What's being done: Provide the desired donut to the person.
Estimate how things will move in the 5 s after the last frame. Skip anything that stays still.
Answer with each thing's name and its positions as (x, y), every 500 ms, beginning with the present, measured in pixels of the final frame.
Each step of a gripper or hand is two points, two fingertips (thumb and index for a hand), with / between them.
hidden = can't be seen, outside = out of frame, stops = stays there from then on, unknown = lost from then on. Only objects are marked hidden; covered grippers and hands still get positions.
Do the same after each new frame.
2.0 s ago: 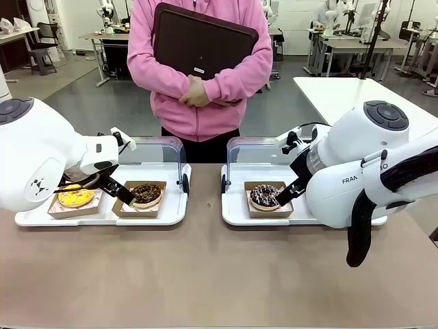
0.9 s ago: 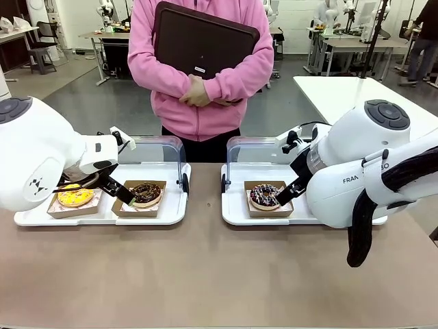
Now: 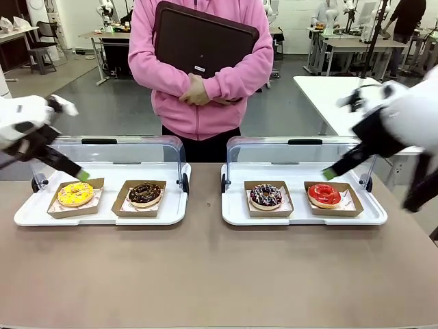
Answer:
dark brown serving tray: (204, 50) (204, 50) (203, 50) (203, 50) (200, 50) (198, 51) (196, 56) (197, 78) (197, 99) (192, 107) (183, 107)
hand on the left: (225, 92)/(240, 100) (225, 92)/(239, 100) (225, 91)/(239, 100) (219, 88)/(234, 97) (191, 74)/(207, 84) (163, 60)/(181, 71) (142, 53)/(159, 65) (147, 74)/(156, 83) (152, 95)/(152, 102) (149, 102)/(146, 109) (141, 102)/(138, 108)
hand on the right: (190, 74)/(179, 99) (189, 74)/(179, 98) (189, 74)/(179, 98) (191, 73)/(182, 97) (207, 71)/(196, 89) (223, 70)/(211, 82) (236, 72)/(225, 80) (241, 89)/(237, 98) (245, 106)/(248, 117) (237, 114)/(243, 127) (220, 115)/(225, 132)
robot's left gripper: (87, 178)/(67, 166) (42, 168)/(28, 157) (30, 160)/(16, 150) (31, 157)/(16, 147) stops
robot's right gripper: (344, 163)/(325, 176) (401, 148)/(393, 165) (409, 141)/(401, 157) (410, 136)/(402, 153) stops

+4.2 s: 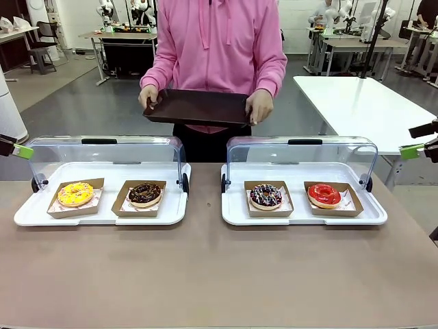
dark brown serving tray: (198, 108) (189, 107) (180, 106) (194, 106) (197, 106) (190, 105) (195, 104) (192, 106) (188, 106) stops
hand on the left: (154, 103)/(151, 109) (146, 102)/(143, 108) (138, 102)/(135, 108) (148, 103)/(146, 110) (149, 101)/(147, 108) (146, 99)/(144, 106) (148, 98)/(144, 105) (145, 100)/(141, 107) (140, 101)/(137, 108) (138, 102)/(135, 110) (136, 104)/(132, 112)
hand on the right: (247, 113)/(253, 124) (230, 114)/(236, 129) (213, 116)/(218, 133) (237, 114)/(240, 123) (248, 120)/(270, 130) (261, 127)/(268, 136) (261, 127)/(268, 137) (259, 127)/(268, 137) (257, 127)/(267, 136) stops
robot's right gripper: (411, 135)/(403, 153) (411, 135)/(403, 153) (411, 135)/(403, 153) (411, 135)/(403, 153) (411, 135)/(403, 153) (411, 135)/(403, 153) (411, 135)/(403, 153) (411, 135)/(403, 153) (396, 134)/(388, 155) (303, 153)/(293, 180) (297, 170)/(289, 198)

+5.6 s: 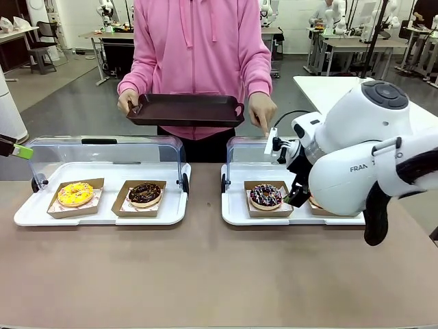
chocolate donut with colorful sprinkles in a cardboard box: (268, 199) (268, 199) (268, 199) (268, 199) (267, 198) (263, 196) (266, 191) (268, 189) (276, 188) (291, 188) (305, 180)
hand on the right: (255, 124)/(267, 136) (255, 124)/(267, 136) (255, 124)/(267, 136) (255, 124)/(267, 136) (255, 124)/(267, 136) (255, 124)/(268, 136) (255, 124)/(268, 136) (255, 124)/(267, 136) (254, 124)/(261, 135) (242, 118)/(247, 126) (233, 113)/(238, 121)
robot's right gripper: (294, 173)/(287, 201) (291, 179)/(290, 205) (291, 181)/(292, 208) (287, 184)/(289, 210) (287, 188)/(289, 208) (285, 199)/(286, 205) (286, 204)/(286, 205) (287, 202)/(287, 203) (299, 205)/(299, 205) (331, 206)/(331, 207) (343, 197)/(343, 198)

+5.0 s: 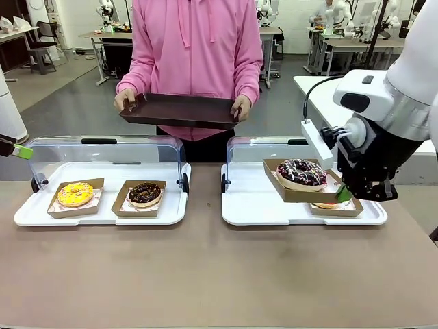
chocolate donut with colorful sprinkles in a cardboard box: (305, 180) (303, 180) (303, 180) (303, 180) (303, 180) (303, 180) (289, 168) (236, 125) (224, 112) (233, 114) (227, 121)
dark brown serving tray: (181, 111) (177, 110) (182, 112) (194, 121) (196, 127) stops
hand on the left: (131, 103)/(127, 112) (127, 99)/(128, 108) (125, 99)/(130, 109) (126, 108)/(133, 122) (127, 118)/(134, 129) stops
hand on the right: (233, 113)/(238, 121) (231, 110)/(234, 121) (238, 109)/(242, 122) (259, 118)/(262, 130) (261, 123)/(267, 133) stops
robot's right gripper: (343, 197)/(343, 198) (342, 197)/(343, 198) (342, 197)/(343, 198) (342, 197)/(343, 198) (342, 197)/(343, 198) (342, 197)/(343, 198) (335, 190)/(336, 191) (253, 131)/(253, 132) (248, 120)/(248, 120) (253, 122)/(254, 122) (247, 131)/(247, 132)

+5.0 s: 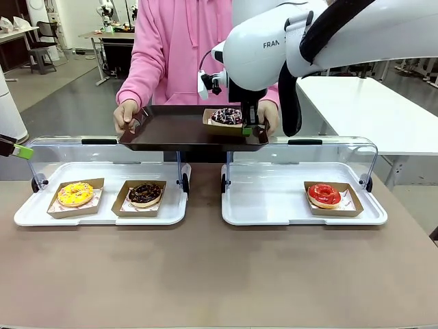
chocolate donut with colorful sprinkles in a cardboard box: (227, 121) (228, 129) (228, 128) (227, 125) (224, 113) stops
dark brown serving tray: (196, 127) (196, 127) (196, 127) (195, 125) (193, 115) stops
hand on the left: (127, 120)/(133, 128) (127, 120)/(133, 128) (127, 120)/(132, 128) (129, 117)/(133, 126) (138, 106)/(138, 117) (142, 108)/(140, 120) (144, 111)/(138, 120) (143, 111)/(139, 120) (143, 112)/(139, 121) (143, 112)/(142, 124) (146, 112)/(146, 126)
hand on the right: (261, 123)/(268, 134) (261, 123)/(268, 134) (261, 123)/(267, 133) (260, 121)/(265, 131) (255, 110)/(258, 125) (253, 109)/(254, 122) (252, 112)/(253, 125) (249, 114)/(250, 128) (246, 116)/(247, 131) (244, 118)/(249, 134) (246, 118)/(253, 134)
robot's right gripper: (247, 131)/(247, 132) (247, 117)/(249, 137) (246, 116)/(248, 136) (245, 116)/(248, 139) (243, 113)/(246, 136) (243, 114)/(246, 136) (245, 108)/(247, 131) (326, 83)/(329, 111) (388, 117)/(382, 148) (408, 109)/(394, 134) (409, 112)/(394, 137)

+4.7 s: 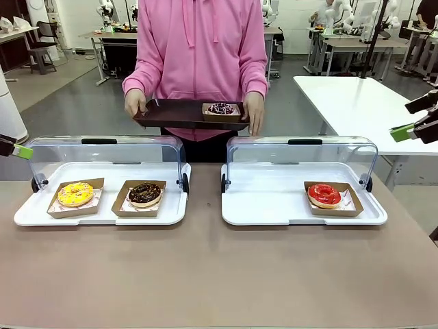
chocolate donut with colorful sprinkles in a cardboard box: (221, 112) (225, 112) (228, 111) (230, 110) (232, 109) (235, 108) (238, 108) (235, 108) (231, 107) stops
dark brown serving tray: (192, 114) (197, 114) (200, 113) (202, 113) (205, 112) (210, 111) (213, 111) (209, 112) (205, 112) stops
hand on the left: (144, 112)/(144, 126) (147, 112)/(148, 127) (150, 111)/(151, 126) (152, 109)/(153, 125) (155, 108)/(155, 124) (158, 117)/(150, 131) (158, 126)/(146, 136) (154, 127)/(145, 136) (149, 123)/(145, 136) stops
hand on the right: (244, 119)/(251, 134) (247, 118)/(255, 134) (250, 117)/(257, 134) (251, 117)/(258, 133) (254, 115)/(260, 125) (256, 114)/(263, 118) (259, 113)/(266, 117) (256, 114)/(263, 118) (253, 113)/(260, 118) stops
robot's left gripper: (31, 154)/(16, 144) (31, 154)/(16, 144) (31, 154)/(16, 144) (31, 154)/(16, 144) (31, 154)/(16, 144) (31, 154)/(16, 144) (31, 154)/(16, 144) (31, 154)/(16, 144) (33, 155)/(18, 144) (87, 204)/(82, 182) (99, 218)/(106, 192)
robot's right gripper: (408, 111)/(394, 136) (409, 110)/(393, 135) (408, 96)/(390, 123) (402, 90)/(385, 118) (401, 86)/(383, 114) stops

